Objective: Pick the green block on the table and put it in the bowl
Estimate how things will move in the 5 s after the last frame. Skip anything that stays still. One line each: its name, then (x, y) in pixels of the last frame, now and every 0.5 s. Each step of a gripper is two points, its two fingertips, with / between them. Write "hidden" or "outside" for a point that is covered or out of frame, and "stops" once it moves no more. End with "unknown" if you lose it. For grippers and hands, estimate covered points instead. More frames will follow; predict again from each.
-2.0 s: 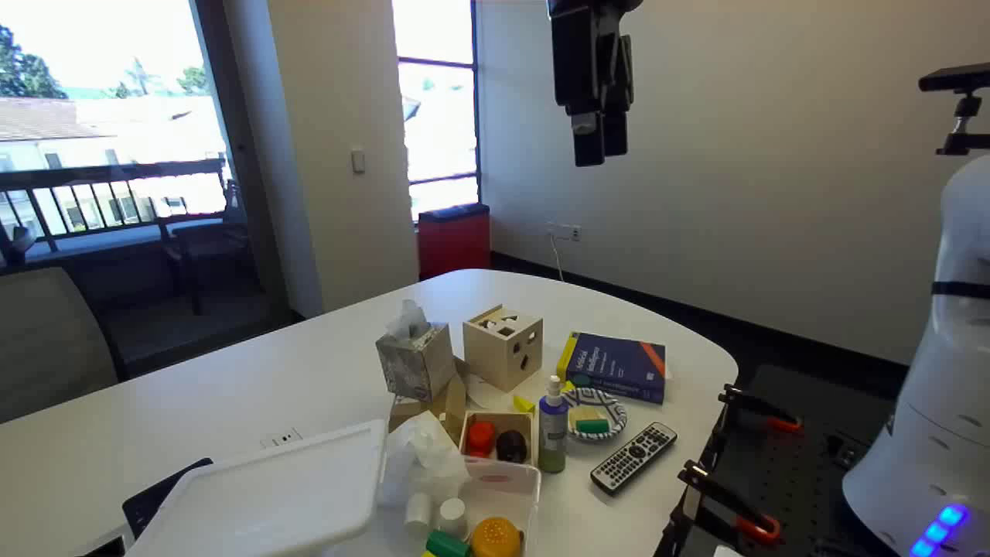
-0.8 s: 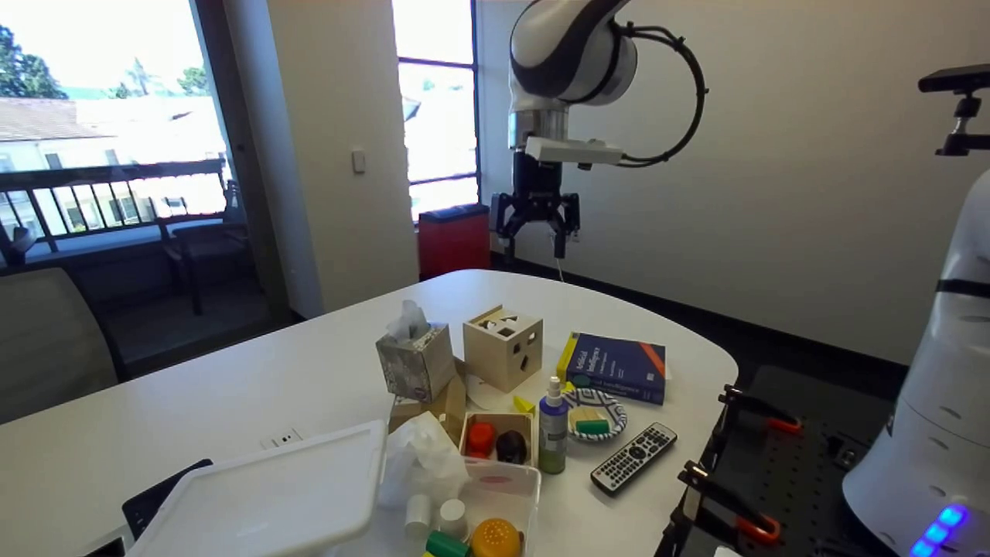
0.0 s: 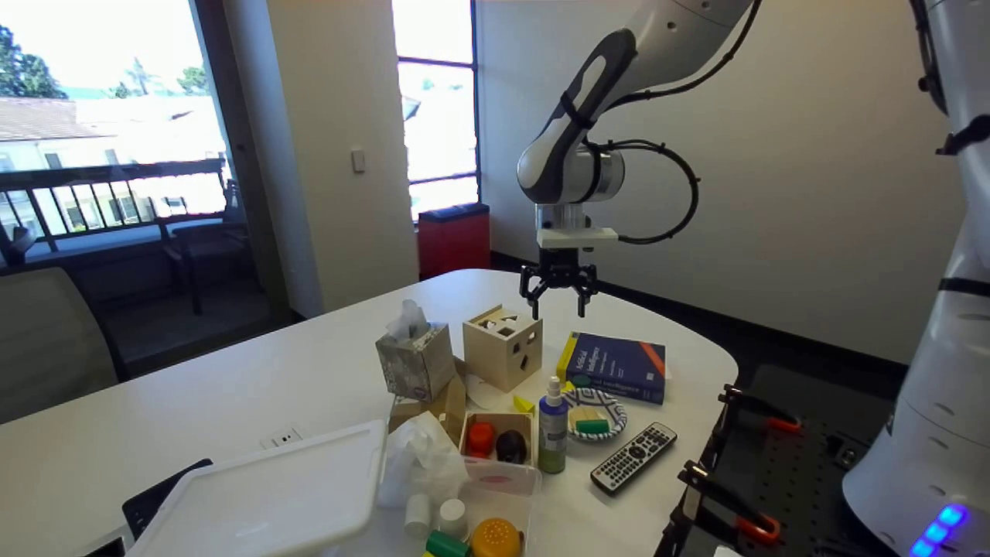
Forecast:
dark green block: (580, 384) (580, 384) (580, 384) (580, 384) (580, 384) (580, 384) (580, 384) (585, 386) (594, 389) (606, 394) (609, 396)
gripper: (579, 317)/(537, 319) (586, 335)/(547, 338) (586, 343)/(548, 347) (604, 378)/(565, 382) (604, 390)/(574, 393) (606, 382)/(570, 385) (600, 376)/(565, 379) (591, 381)/(577, 382) (585, 382)/(581, 382) (607, 384)/(581, 387) (616, 380)/(578, 383)

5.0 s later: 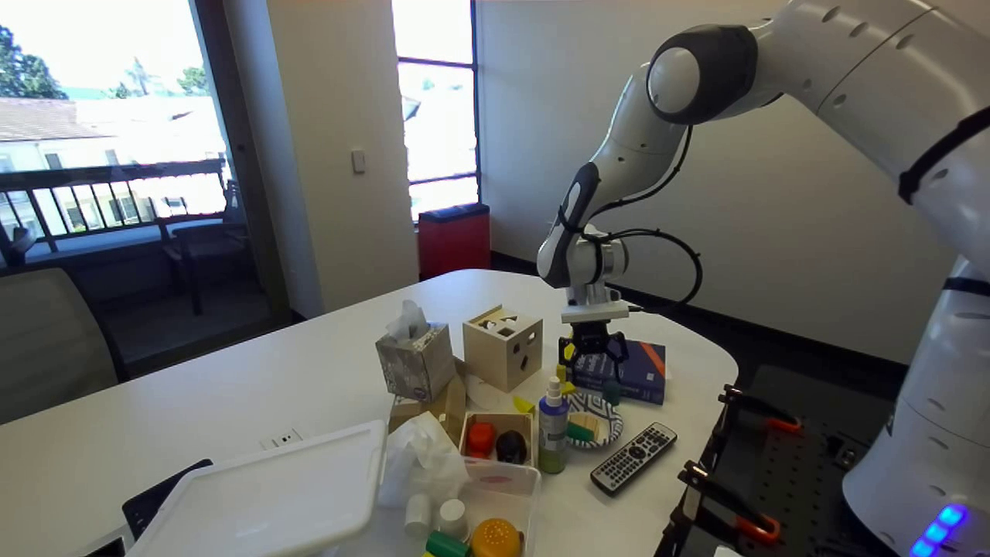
dark green block: (609, 396) (609, 396) (609, 396) (609, 396) (609, 391) (604, 388) (598, 378) (590, 368) (583, 388) (578, 400) (575, 405)
gripper: (616, 380)/(578, 383) (617, 382)/(578, 385) (623, 386)/(584, 389) (628, 384)/(589, 386) (622, 391)/(600, 392) (617, 391)/(598, 393) (609, 378)/(590, 378) (598, 361)/(578, 361) (592, 381)/(571, 382) (592, 405)/(571, 406) (589, 401)/(568, 402)

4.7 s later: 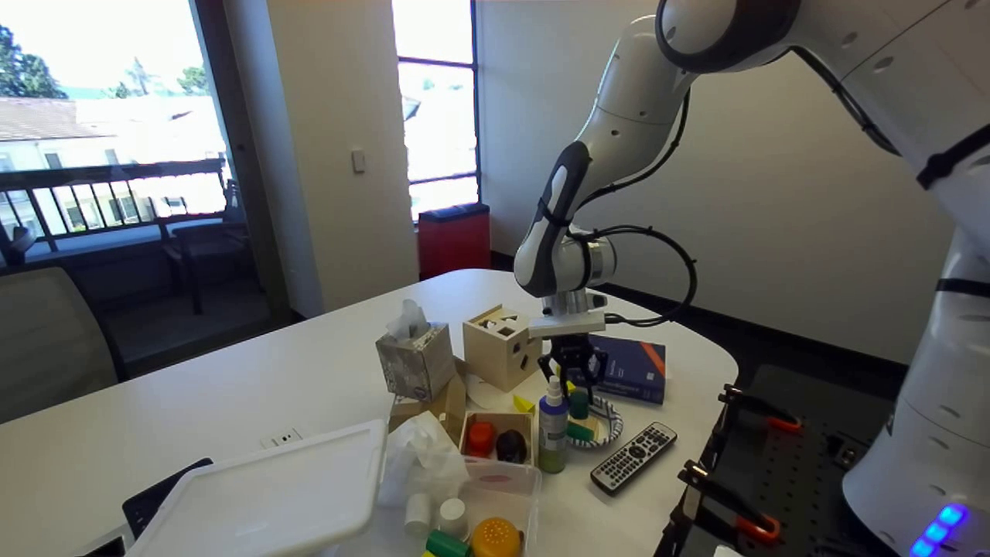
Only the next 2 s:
gripper: (591, 403)/(570, 405) (586, 404)/(566, 405) (582, 404)/(559, 405) (584, 393)/(543, 394) (564, 341)/(522, 337)

